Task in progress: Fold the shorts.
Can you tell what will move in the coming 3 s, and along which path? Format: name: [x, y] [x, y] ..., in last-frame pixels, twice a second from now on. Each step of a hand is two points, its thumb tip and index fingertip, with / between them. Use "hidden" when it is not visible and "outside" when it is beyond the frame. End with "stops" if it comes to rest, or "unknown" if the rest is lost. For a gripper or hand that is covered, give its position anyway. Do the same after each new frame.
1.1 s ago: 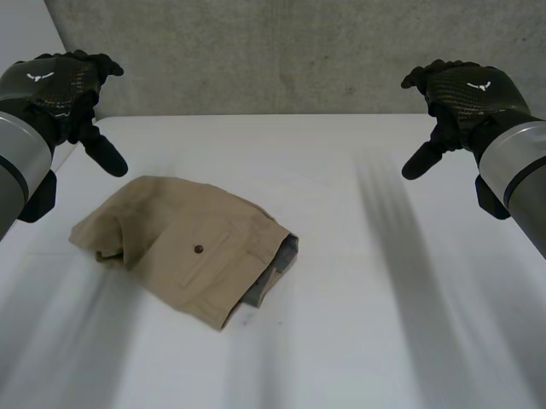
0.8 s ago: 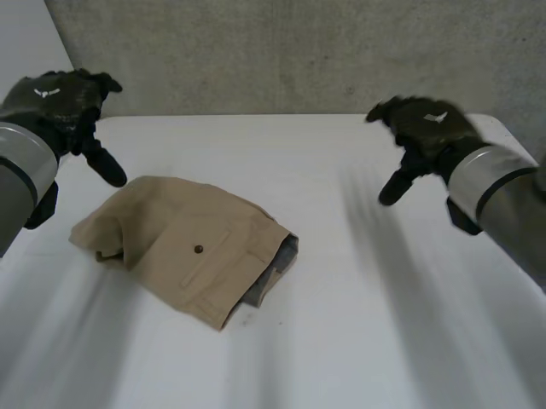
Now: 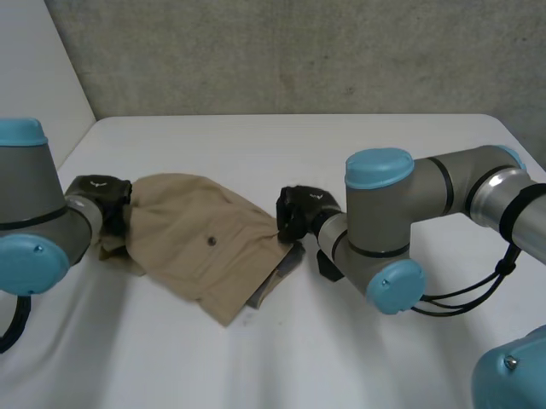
khaki shorts: [201, 240] [227, 245] [206, 265] [198, 268] [200, 245] [212, 126] [201, 166]
left robot hand: [122, 230]/[129, 207] [185, 249]/[193, 216] [143, 291]/[177, 185] [113, 210]/[122, 134] [132, 211]/[141, 170] [108, 40]/[117, 14] [165, 112]/[177, 77]
right robot hand: [284, 238]/[281, 227] [334, 122]/[326, 94] [299, 233]/[277, 169] [279, 249]/[268, 204] [287, 217]/[278, 184] [322, 41]/[313, 31] [318, 165]/[300, 102]

